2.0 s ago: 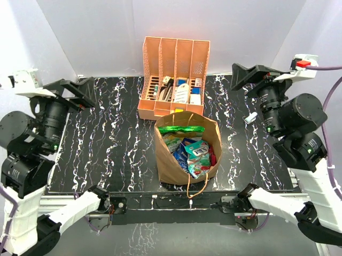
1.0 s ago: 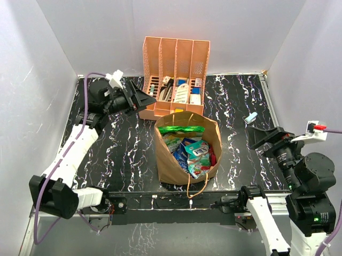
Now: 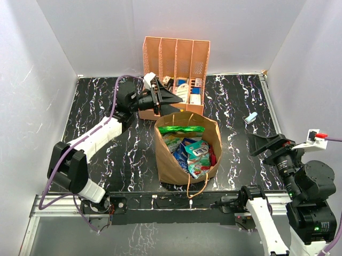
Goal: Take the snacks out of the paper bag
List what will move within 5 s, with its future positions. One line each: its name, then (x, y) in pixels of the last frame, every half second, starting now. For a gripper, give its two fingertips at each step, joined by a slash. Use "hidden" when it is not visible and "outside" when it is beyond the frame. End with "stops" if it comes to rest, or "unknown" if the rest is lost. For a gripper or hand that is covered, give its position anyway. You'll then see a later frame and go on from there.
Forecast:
brown paper bag: (187, 149) (187, 149) (187, 149) (187, 149) (187, 149) (186, 150) (185, 150) (183, 149) (180, 148) stops
green chips bag: (181, 137) (181, 137) (181, 136) (181, 136) (181, 137) (182, 140) (181, 141) (177, 140) (173, 138) stops
blue snack packet: (184, 154) (184, 154) (184, 154) (184, 153) (184, 154) (184, 156) (183, 156) (180, 154) (178, 150) stops
teal Fox's candy bag: (198, 158) (198, 158) (198, 158) (198, 158) (198, 160) (198, 160) (197, 160) (194, 157) (192, 154) stops
red snack packet: (211, 156) (211, 156) (211, 156) (211, 156) (211, 158) (212, 158) (211, 157) (207, 154) (204, 151) stops
robot's left gripper: (179, 110)/(182, 100) (180, 104)/(183, 98) (166, 109)/(177, 109) (167, 114)/(170, 115) (169, 115)/(170, 115) (169, 117)/(169, 117) (168, 118)/(168, 118) (165, 119)/(165, 119) (151, 113)/(160, 115) (151, 106)/(163, 117) (169, 101)/(172, 104)
robot's right gripper: (249, 132)/(267, 138) (242, 133)/(260, 138) (220, 135)/(236, 136) (217, 106)/(229, 107) (173, 119)/(184, 116) (176, 117)/(188, 117) (183, 121)/(196, 122) (170, 112)/(179, 113) (162, 105)/(167, 107) (167, 98)/(172, 102) (168, 97)/(172, 101)

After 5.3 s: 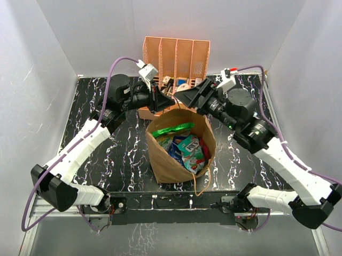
brown paper bag: (180, 147) (173, 144) (161, 143) (152, 143) (150, 144) (149, 143) (147, 143) (147, 143) (146, 143) (147, 143) (145, 140)
green chips bag: (173, 137) (165, 136) (152, 135) (139, 137) (136, 138) (134, 138) (132, 137) (132, 137) (132, 137) (134, 136) (134, 133)
blue snack packet: (177, 149) (169, 147) (156, 143) (144, 144) (140, 145) (138, 145) stops
teal Fox's candy bag: (191, 153) (183, 150) (170, 144) (157, 142) (154, 143) (152, 142) (152, 142) (152, 142) (152, 142) (152, 142) (149, 139)
red snack packet: (204, 149) (195, 145) (178, 137) (162, 134) (156, 133) (155, 132) (155, 133) (156, 133) (156, 133) (156, 132) (152, 130)
robot's left gripper: (174, 101)/(174, 102) (157, 97)/(158, 97) (129, 104)/(129, 103) (115, 115)/(116, 115) (117, 116)/(117, 116) (121, 117)/(121, 117) (120, 114)/(126, 113) (127, 117)/(131, 118) (130, 118)/(137, 123) (129, 115)/(129, 115) (109, 97)/(110, 97)
robot's right gripper: (176, 93)/(184, 98) (202, 120)/(221, 122) (187, 140)/(204, 142) (182, 144)/(193, 148) (187, 144)/(190, 147) (184, 134)/(185, 135) (188, 131)/(189, 131) (189, 132)/(189, 132) (187, 131)/(188, 132) (185, 132)/(186, 133) (166, 136)/(167, 136)

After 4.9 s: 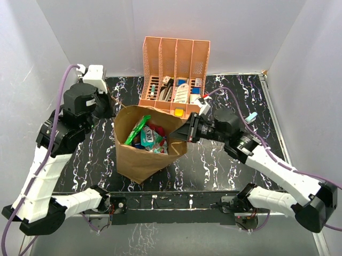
brown paper bag: (148, 142) (133, 139) (127, 142) (131, 145) stops
green chips bag: (137, 134) (121, 135) (116, 141) (124, 144) (124, 144) (124, 144) (123, 144) (125, 144) (133, 142) (163, 142) (208, 137)
blue snack packet: (140, 145) (127, 144) (122, 151) (126, 155) (126, 155) (126, 155) (127, 155) (127, 155) hidden (126, 153) (126, 153)
teal Fox's candy bag: (153, 141) (136, 138) (128, 141) (130, 145) (130, 145) (130, 145) hidden hidden hidden (130, 141) (130, 141)
red snack packet: (156, 132) (138, 127) (128, 126) hidden hidden hidden hidden hidden hidden (134, 130) (134, 130)
robot's left gripper: (111, 101)/(112, 101) (108, 99)/(109, 99) (134, 117)/(135, 117) (137, 118)/(138, 118) (137, 118)/(138, 119) (137, 119)/(137, 119) (137, 121)/(137, 121) (131, 120)/(131, 120) (121, 118)/(122, 118) (116, 117)/(117, 117) (114, 117)/(115, 117)
robot's right gripper: (169, 135)/(169, 135) (157, 140)/(158, 140) (178, 161)/(179, 161) (185, 150)/(201, 149) (153, 141)/(165, 146) (133, 138)/(142, 144) (123, 138)/(127, 141) (125, 137)/(126, 138) (134, 133)/(134, 133) (157, 129)/(157, 130) (209, 125)/(210, 125)

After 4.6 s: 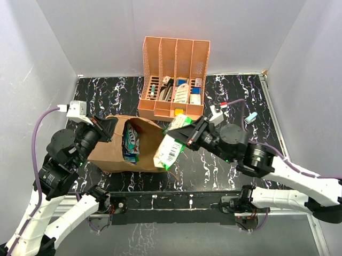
brown paper bag: (130, 145) (130, 145) (130, 145) (130, 145) (130, 145) (130, 145) (130, 145) (132, 145) (134, 149) (135, 152) (135, 154)
green chips bag: (173, 142) (221, 135) (223, 135) (219, 131) (224, 108) (227, 113) (228, 140) (229, 143) stops
blue snack packet: (126, 153) (126, 153) (126, 153) (126, 153) (126, 153) (126, 153) (126, 153) (126, 153) (128, 157) (130, 161) hidden
teal Fox's candy bag: (130, 141) (130, 141) (130, 141) (130, 141) (130, 141) (130, 141) (130, 141) (130, 141) (132, 145) (133, 150) (133, 153)
robot's left gripper: (115, 117)/(116, 117) (114, 117)/(115, 117) (114, 118)/(115, 118) (114, 118)/(115, 118) (114, 118)/(114, 118) (113, 121)/(114, 121) (115, 121)/(116, 121) (117, 124)/(118, 124) (132, 138)/(133, 139) (138, 145)/(138, 145) (133, 150)/(133, 150)
robot's right gripper: (169, 131)/(169, 131) (227, 125)/(228, 126) (236, 127)/(237, 128) (224, 119)/(226, 119) (230, 90)/(231, 91) (238, 127)/(238, 128) (237, 157)/(238, 160) (246, 140)/(252, 155) (212, 133)/(220, 139) (157, 168)/(163, 166) (134, 187)/(139, 184)

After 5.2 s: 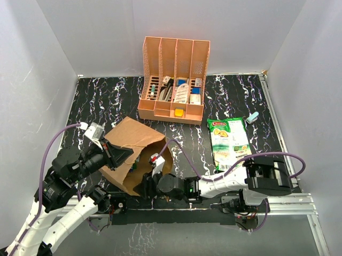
brown paper bag: (135, 155) (136, 155) (136, 154) (136, 154) (135, 152) (135, 152) (133, 148) (131, 146) (130, 146) stops
blue snack packet: hidden hidden hidden hidden (130, 163) (133, 160) hidden (133, 153) (141, 150) (145, 150) (143, 146)
teal Fox's candy bag: (133, 155) hidden hidden (135, 153) (136, 151) hidden (135, 143) (133, 140) hidden hidden hidden
robot's left gripper: (133, 150)/(133, 150) (137, 144)/(137, 144) (138, 140)/(139, 140) (131, 139)/(132, 139) (129, 141)/(129, 141) (129, 141)/(130, 142) (129, 142)/(130, 142) (123, 141)/(124, 141) (121, 141)/(122, 141) (123, 141)/(124, 141) (121, 138)/(122, 138)
robot's right gripper: (134, 187)/(139, 184) (140, 158)/(149, 156) (136, 146)/(147, 147) (146, 148)/(152, 150) (142, 152)/(150, 153) (130, 155)/(137, 157) (126, 147)/(130, 149) (132, 145)/(133, 146) (150, 147)/(151, 148) (168, 145)/(169, 145) (148, 149)/(149, 148)

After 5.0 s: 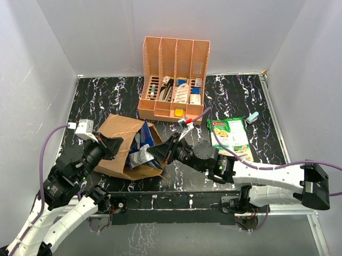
blue snack packet: (143, 146) (137, 149) (135, 155) (134, 157) (132, 153) (131, 150) (138, 149) (181, 158) hidden hidden (228, 127)
blue snack packet: (143, 154) (137, 157) (135, 161) (133, 161) (133, 158) (133, 155) (134, 154) (134, 154) (133, 154) (131, 155) (129, 157)
teal Fox's candy bag: hidden hidden (131, 146) (131, 145) (130, 143) (129, 140) hidden (128, 139) (128, 139) (127, 141) (127, 143)
robot's left gripper: (121, 138)/(122, 138) (119, 132)/(120, 132) (119, 135)/(120, 135) (120, 135)/(120, 135) (120, 135)/(121, 135) (120, 135)/(121, 135) (119, 135)/(120, 135) (117, 134)/(118, 134) (116, 135)/(117, 135) (116, 135)/(116, 135) (112, 136)/(113, 136)
robot's right gripper: (147, 148)/(148, 148) (142, 156)/(143, 156) (143, 159)/(152, 159) (140, 164)/(147, 165) (135, 170)/(140, 170) (124, 152)/(127, 152) (131, 147)/(132, 147) (183, 158)/(184, 158) (202, 144)/(204, 145) (229, 104)/(230, 105) (234, 125)/(235, 126)

